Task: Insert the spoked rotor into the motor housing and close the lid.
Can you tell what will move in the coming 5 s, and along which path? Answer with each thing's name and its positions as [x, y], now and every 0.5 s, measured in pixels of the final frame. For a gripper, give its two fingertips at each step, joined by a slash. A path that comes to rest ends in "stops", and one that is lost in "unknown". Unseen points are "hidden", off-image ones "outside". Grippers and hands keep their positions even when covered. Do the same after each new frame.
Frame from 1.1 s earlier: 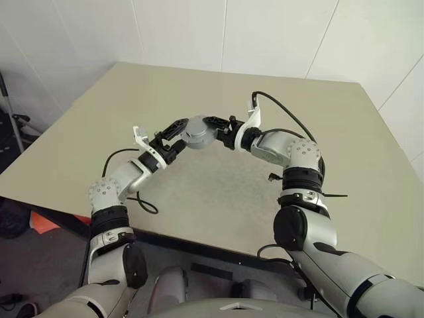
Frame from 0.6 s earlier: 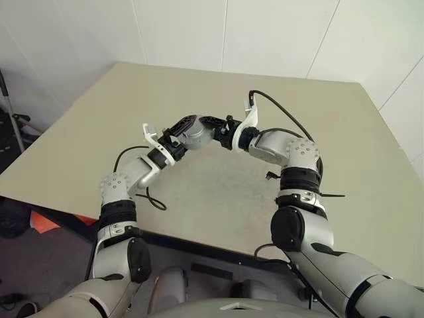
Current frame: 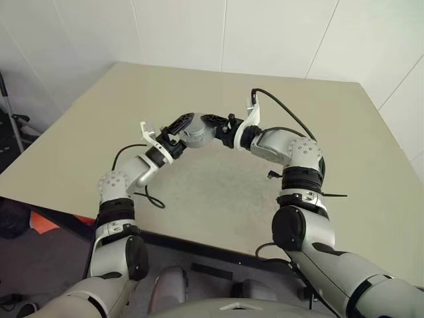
round gray motor housing with lid: [197, 131] [198, 129] [197, 129] [197, 129] [197, 130] [192, 132] [180, 138] [168, 143] [158, 148] [136, 153] [144, 149]
left gripper: [194, 113]/[189, 136] [188, 123]/[187, 142] [191, 119]/[189, 139] [193, 120]/[190, 137] [195, 119]/[192, 135] [191, 121]/[187, 136] [178, 127]/[175, 140] [165, 133]/[164, 145] [156, 134]/[155, 148] [108, 138]/[111, 151] [105, 130]/[103, 134]
right gripper: [201, 117]/[203, 132] [201, 116]/[205, 131] [201, 116]/[204, 131] [201, 116]/[204, 131] [201, 117]/[204, 131] [202, 115]/[206, 130] [204, 111]/[212, 127] [207, 107]/[218, 123] [205, 109]/[216, 125] [203, 113]/[216, 128] [209, 119]/[226, 123]

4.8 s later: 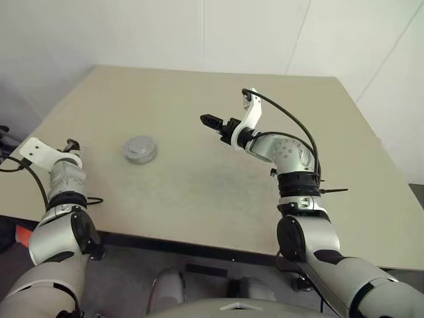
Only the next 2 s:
round gray motor housing with lid: [140, 150] [149, 148] hidden [151, 147] [151, 147]
left gripper: [71, 140]/[78, 149] [156, 115]/[141, 110] [190, 138]/[172, 125] [204, 146]/[185, 132] [206, 145]/[187, 131]
right gripper: [200, 117]/[217, 131] [222, 122]/[239, 113] [241, 130]/[261, 116] [241, 133]/[262, 119] [240, 134]/[261, 120]

